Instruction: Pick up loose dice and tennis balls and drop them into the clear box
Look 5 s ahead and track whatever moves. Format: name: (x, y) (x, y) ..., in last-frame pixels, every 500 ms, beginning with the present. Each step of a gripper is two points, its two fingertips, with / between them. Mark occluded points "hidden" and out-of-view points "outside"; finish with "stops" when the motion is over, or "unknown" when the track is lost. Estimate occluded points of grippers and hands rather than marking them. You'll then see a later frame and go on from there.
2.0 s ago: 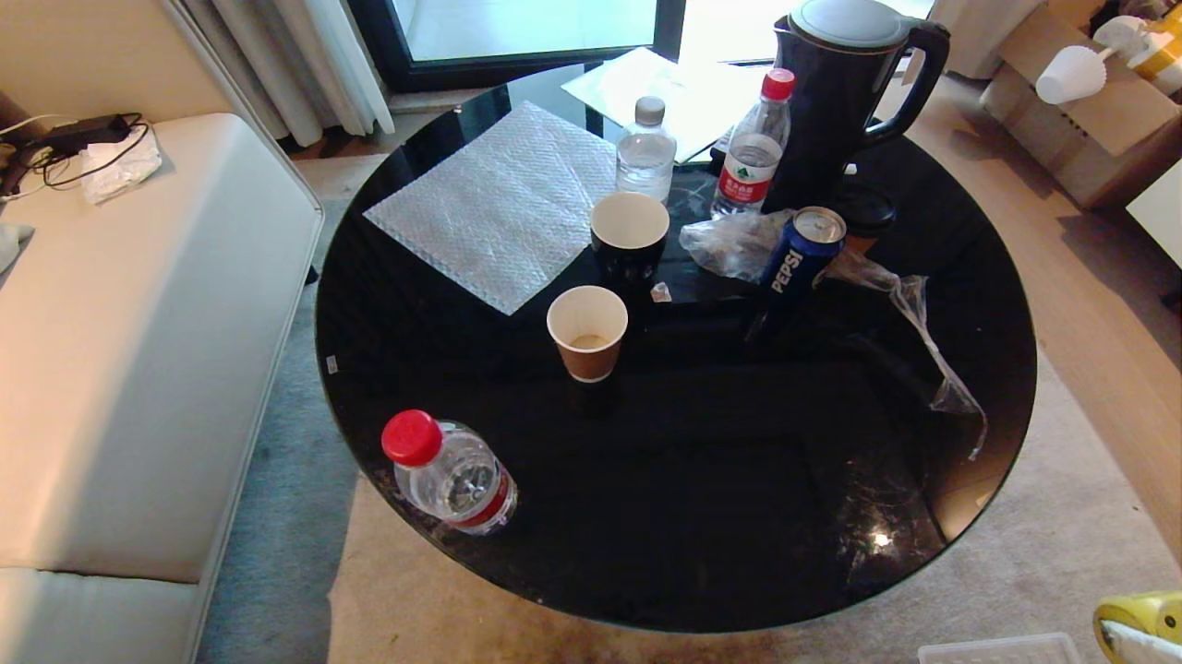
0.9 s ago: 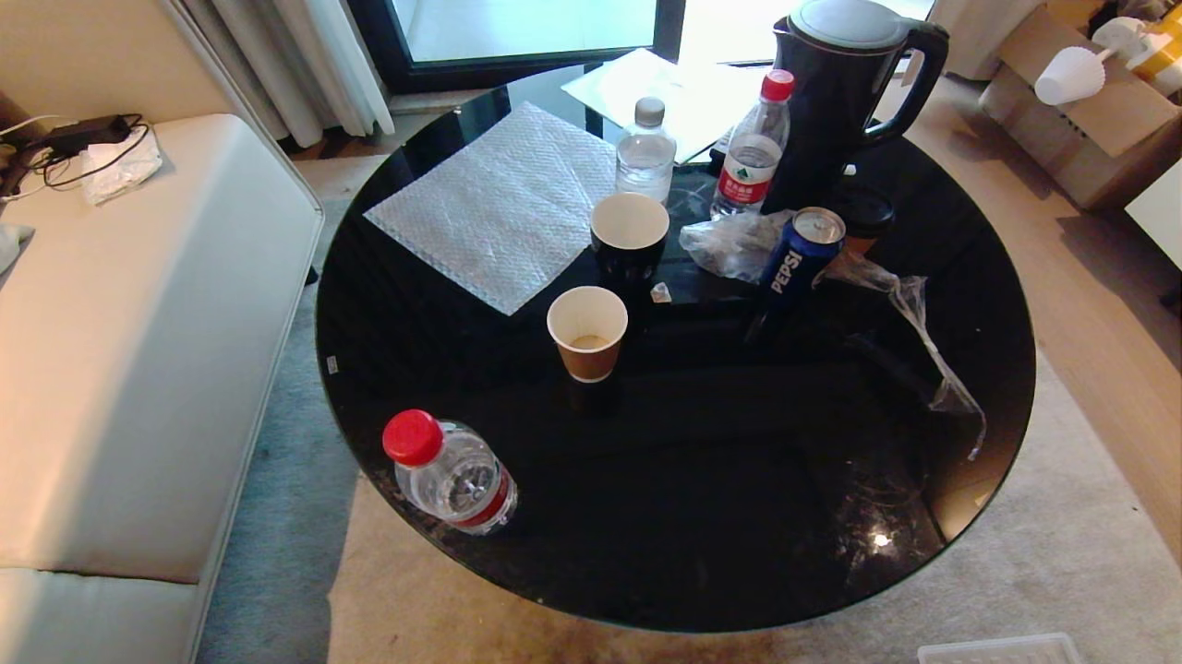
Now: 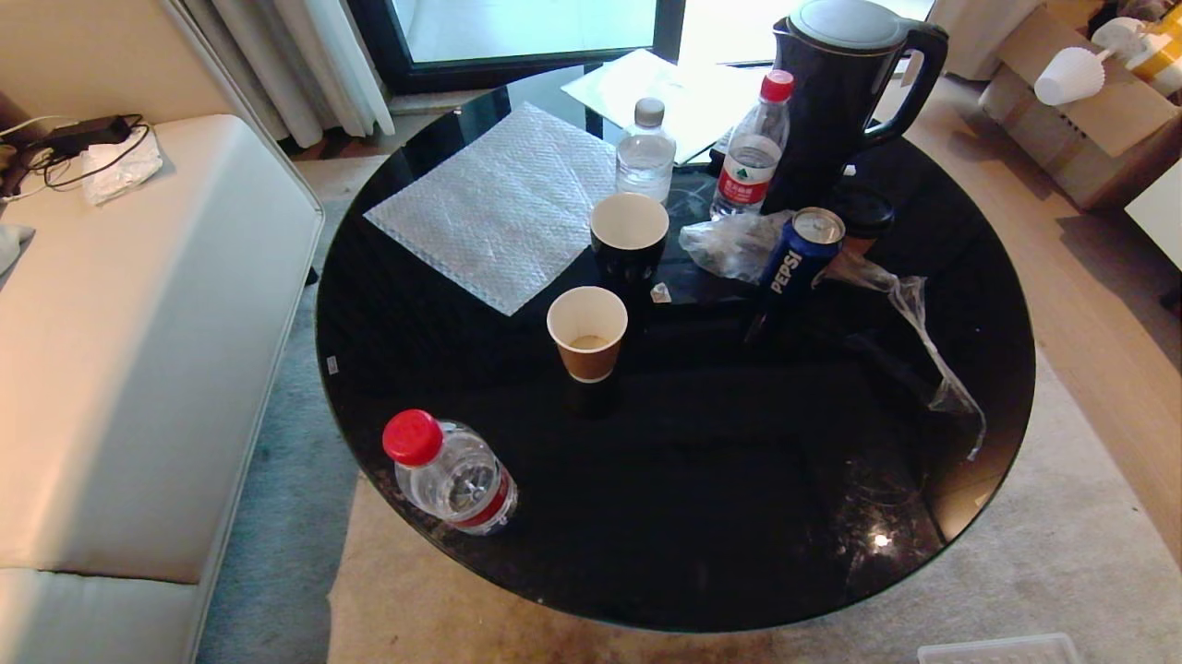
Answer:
clear plastic lid: (1001, 655) (1001, 655) (999, 651) (985, 622) (966, 572) (935, 549) (872, 509) (778, 459) (711, 441) (676, 426) (678, 406)

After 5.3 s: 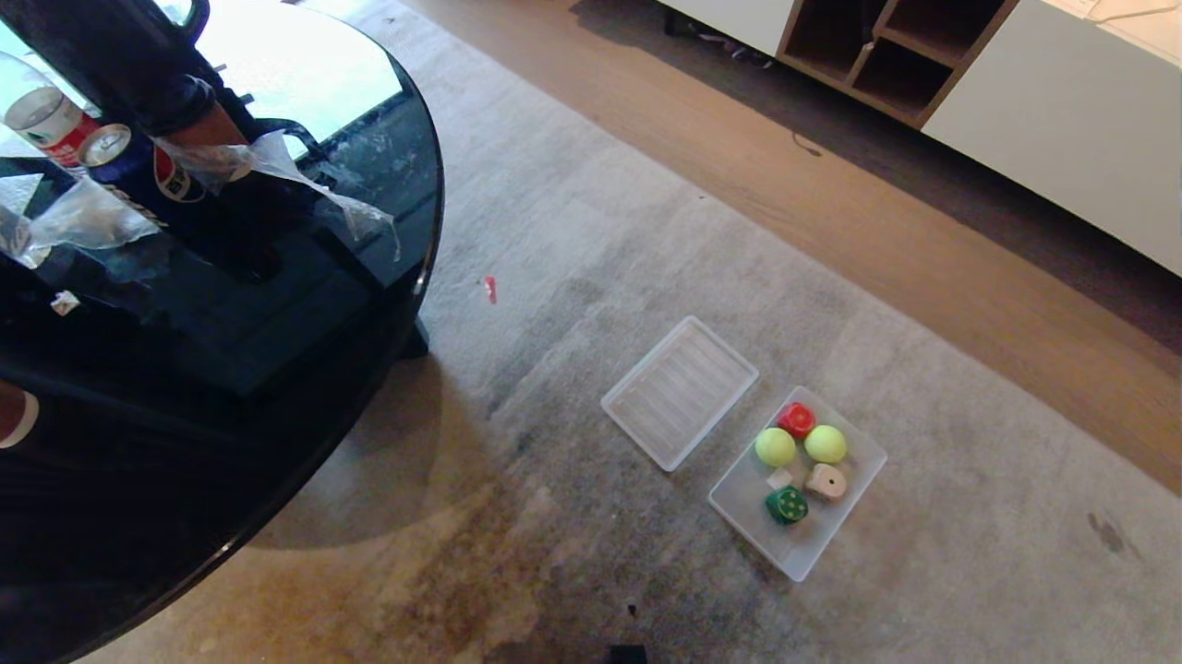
yellow die: hidden hidden hidden hidden hidden hidden hidden hidden (1102, 526) (972, 409) (888, 387)
clear plastic lid: (680, 391) (685, 364) (690, 337) (698, 308) (706, 286) stops
robot's right gripper: outside outside outside outside outside outside outside outside (1071, 501)/(1128, 506) (943, 384)/(988, 391) (876, 377)/(915, 385)

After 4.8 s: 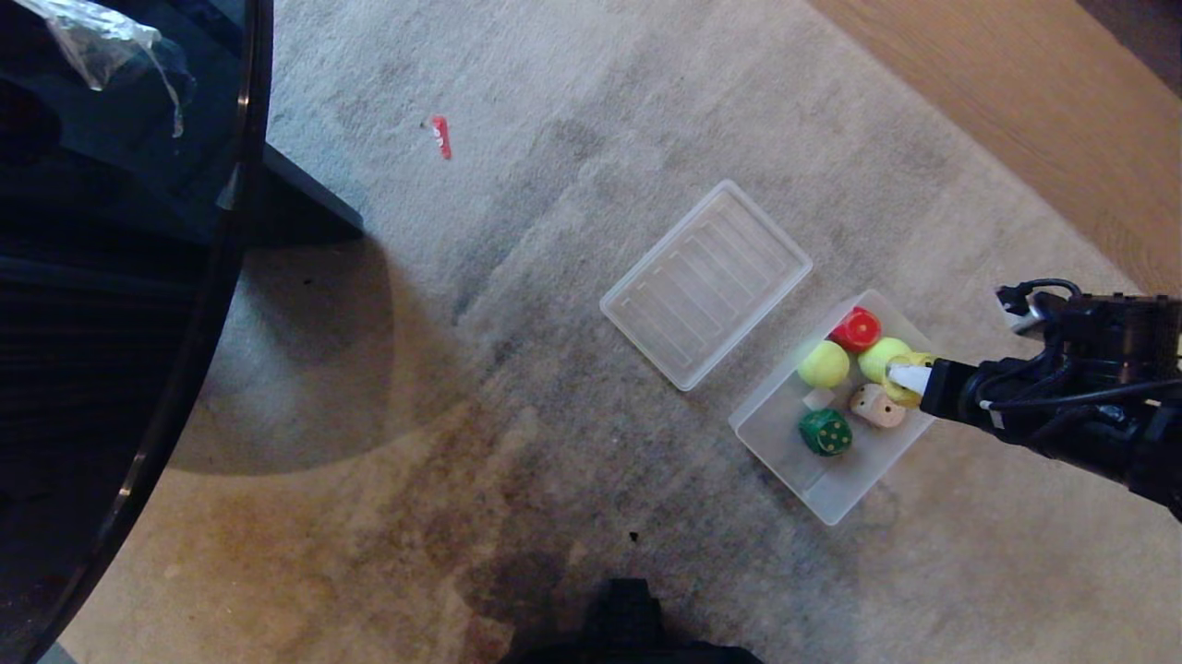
yellow die: (912, 378) (852, 401) (826, 413) (792, 421) (766, 426) (766, 426) (766, 426) (766, 426) (766, 426) (765, 405) (760, 345)
clear plastic lid: (706, 286) (706, 286) (706, 286) (706, 286) (706, 286) (706, 286) (706, 286) (706, 286) (706, 286) (704, 266) (699, 210)
robot's right gripper: (899, 371)/(940, 379) (837, 395)/(873, 402) (820, 405)/(871, 413) (831, 407)/(899, 416) (924, 456)/(965, 460) (1029, 526)/(1031, 526) outside outside stops

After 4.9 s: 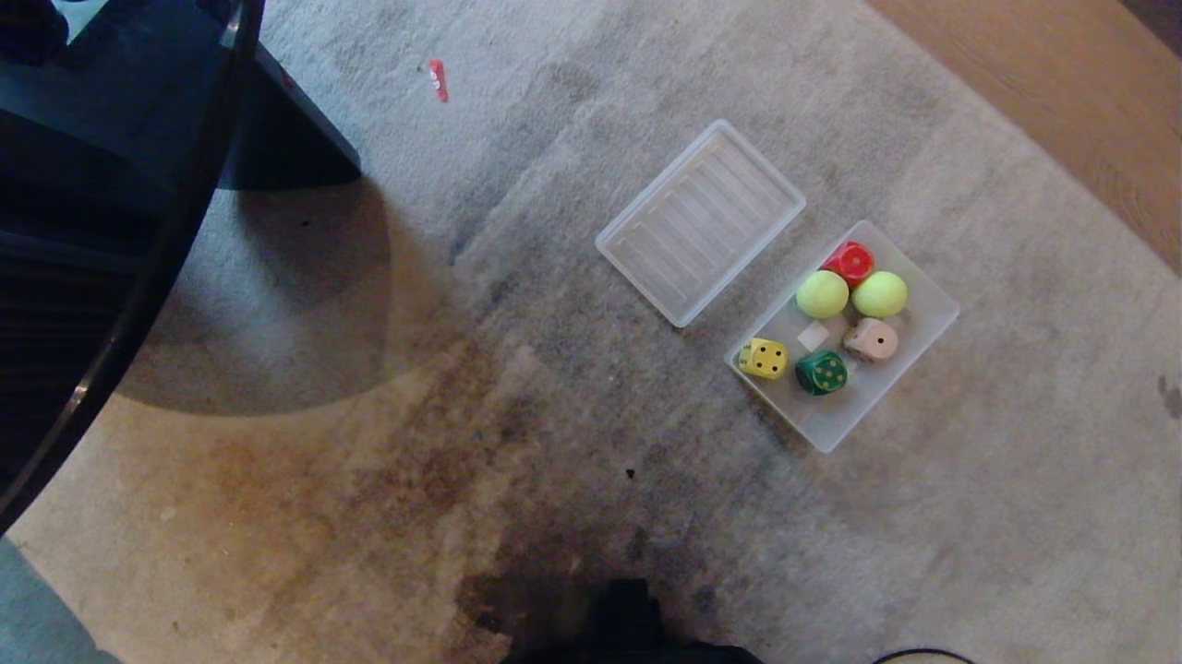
yellow die: (761, 360) (759, 306) (759, 303) (764, 306) (863, 338) (861, 338) (861, 338) (880, 321) (896, 309) (898, 316) (899, 352)
clear plastic lid: (700, 223) (697, 173) (696, 170) (703, 173) (820, 195) (818, 195) (818, 195) (839, 164) (856, 137) (859, 141) (860, 177)

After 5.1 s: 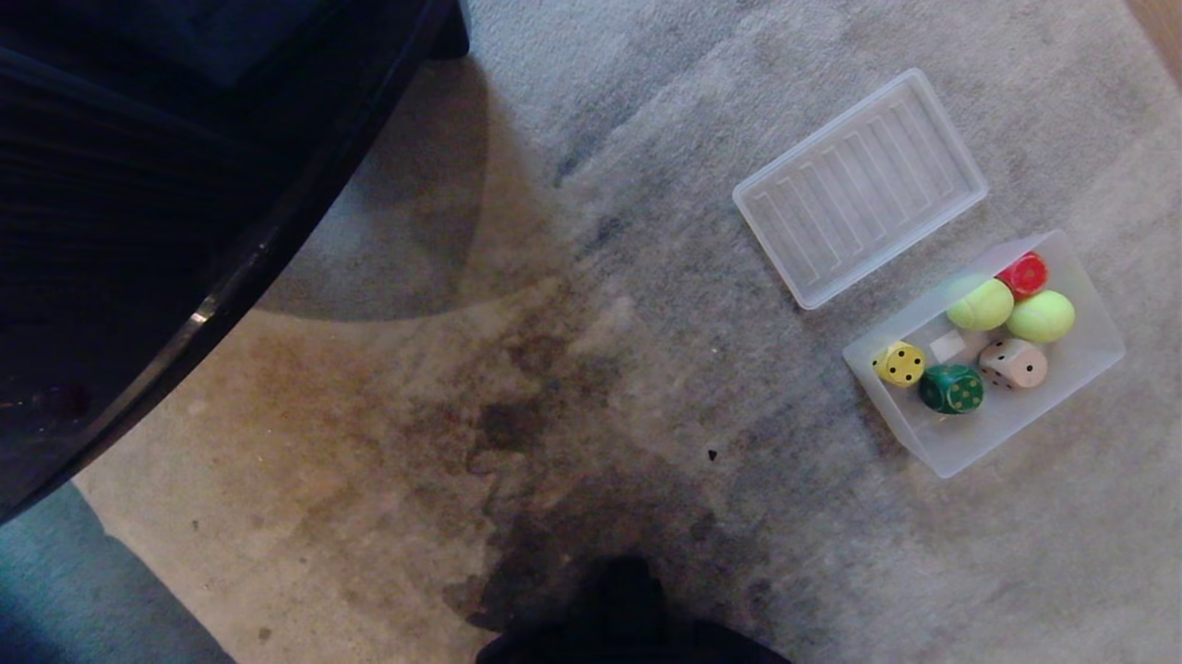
robot's right gripper: outside outside outside (1089, 472)/(1091, 472) (952, 317)/(954, 317) (858, 281)/(859, 282) (812, 290)/(842, 285) (781, 310)/(835, 289) (763, 311)/(823, 276) (760, 298)/(814, 263) (778, 281)/(783, 278)

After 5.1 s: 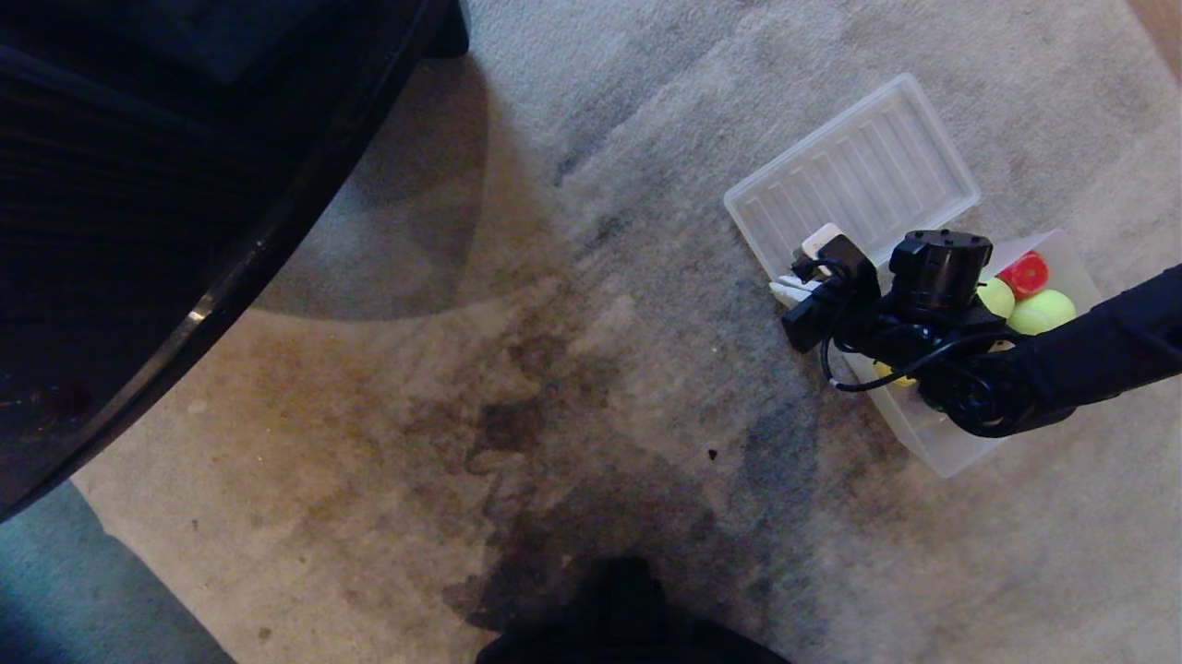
clear plastic lid: (851, 194) (853, 188) (857, 186) (861, 184) (861, 183) (861, 183) (874, 171) (884, 158) (894, 144) (930, 121) (996, 160)
robot's right gripper: (781, 284)/(782, 283) (800, 284)/(802, 283) (798, 280)/(819, 262) (782, 300)/(827, 261) (786, 287)/(814, 261) (787, 285)/(811, 264) (809, 264)/(811, 263) (822, 251)/(823, 250) (839, 235)/(841, 233) (876, 215)/(878, 213) (938, 255)/(941, 253)

